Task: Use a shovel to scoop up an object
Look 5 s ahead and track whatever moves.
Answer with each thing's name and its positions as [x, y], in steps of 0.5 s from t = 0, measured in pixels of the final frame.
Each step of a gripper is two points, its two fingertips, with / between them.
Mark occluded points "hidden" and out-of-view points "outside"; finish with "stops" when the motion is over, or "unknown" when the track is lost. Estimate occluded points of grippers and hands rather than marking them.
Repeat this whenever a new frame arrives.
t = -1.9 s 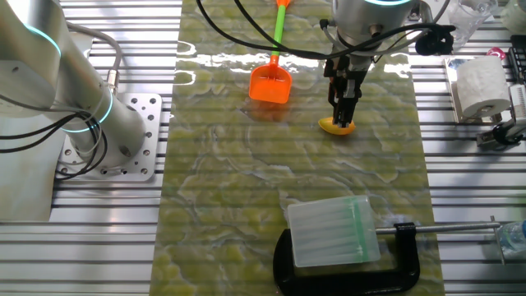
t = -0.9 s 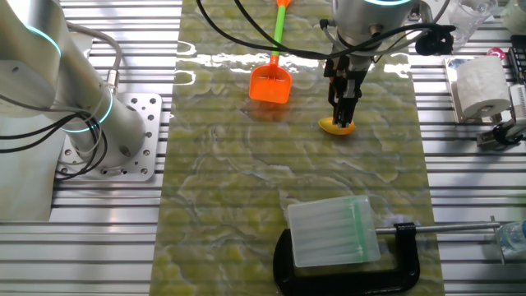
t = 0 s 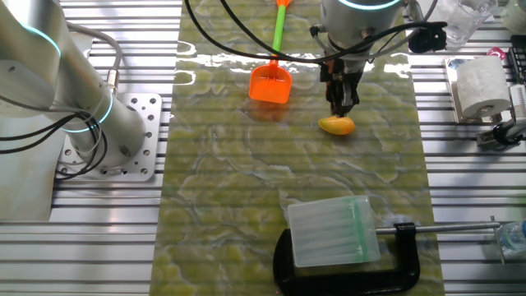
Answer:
gripper: [333, 95]/[337, 112] [335, 103]/[335, 104] [335, 103]/[335, 103] [335, 103]/[335, 103] [335, 102]/[335, 102] [335, 101]/[335, 101] [335, 99]/[335, 99] [334, 93]/[334, 93] [331, 79]/[331, 79] [339, 67]/[339, 67] [341, 65]/[341, 65]

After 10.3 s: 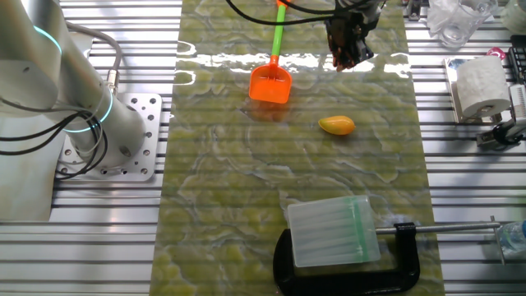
gripper: [337, 65]/[342, 72] [341, 70]/[341, 70] [345, 73]/[345, 73] [337, 54]/[337, 54] [327, 40]/[327, 40] [326, 38]/[326, 38] [326, 39]/[326, 39] [321, 28]/[325, 30] [304, 11]/[312, 15] [296, 4]/[304, 6] outside/[298, 2]

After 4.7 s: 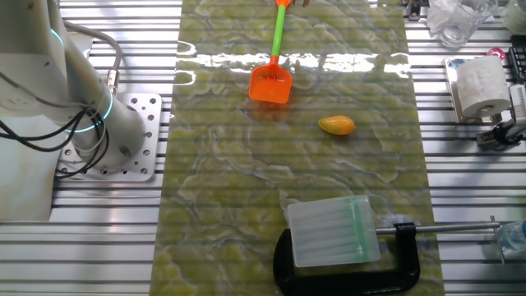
gripper: [294, 3]/[302, 5] [291, 0]/[298, 2] outside/[298, 2] [289, 2]/[299, 3] outside outside outside outside outside/[280, 1] stops

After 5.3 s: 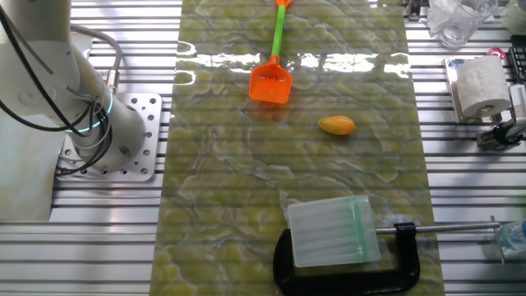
gripper: outside/[284, 1] outside/[284, 1] outside/[284, 1] [266, 9]/[280, 11] [268, 12]/[283, 15] [274, 13]/[288, 15] [275, 15]/[289, 18] [274, 15]/[288, 18] [275, 17]/[289, 19] stops

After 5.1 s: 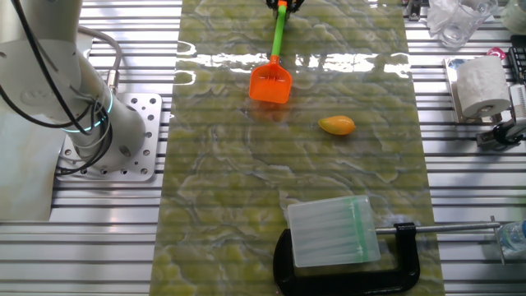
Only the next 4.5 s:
orange toy shovel with green handle: [274, 61] [271, 60] [270, 57] [274, 46] [280, 36] [287, 34] [293, 38] [299, 41] [305, 41] [301, 39]
gripper: [278, 19]/[285, 20] [279, 19]/[285, 20] [279, 14]/[284, 15] outside outside outside stops

